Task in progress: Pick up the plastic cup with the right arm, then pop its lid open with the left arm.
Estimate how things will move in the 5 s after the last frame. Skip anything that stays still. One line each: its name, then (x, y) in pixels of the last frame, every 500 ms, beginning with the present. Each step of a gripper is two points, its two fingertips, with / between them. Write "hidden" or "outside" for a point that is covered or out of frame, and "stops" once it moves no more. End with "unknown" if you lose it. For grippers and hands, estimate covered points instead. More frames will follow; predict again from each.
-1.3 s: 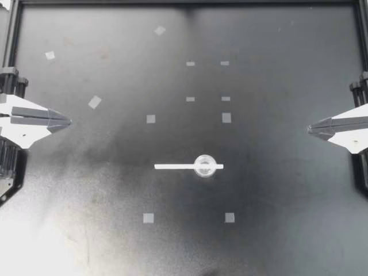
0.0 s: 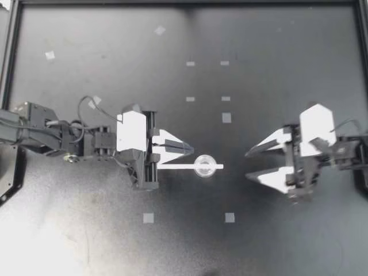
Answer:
clear plastic cup: (205, 166) (205, 166) (204, 167) (204, 167) (212, 163) (220, 158) (226, 156) (223, 161) (219, 165) (221, 166) (223, 167)
clear plastic lid: (205, 166) (205, 166) (204, 166) (204, 166) (212, 162) (220, 158) (227, 154) (230, 153) (233, 152) (238, 150) (239, 150)
robot's left gripper: (187, 148)/(187, 148) (185, 159)/(185, 159) (191, 160)/(191, 160) (194, 161)/(194, 161) (195, 162)/(195, 162) (191, 157)/(191, 157) (172, 144)/(168, 161) (196, 161)/(193, 165) (194, 155)/(187, 165) (186, 146)/(183, 185) (186, 145)/(183, 185)
robot's right gripper: (251, 179)/(251, 149) (223, 188)/(225, 158) (211, 184)/(214, 155) (208, 185)/(211, 155) (208, 184)/(211, 156) (211, 177)/(212, 162) (229, 165)/(228, 146) (213, 177)/(211, 159) (218, 180)/(216, 165) (222, 175)/(219, 159) (221, 178)/(218, 162)

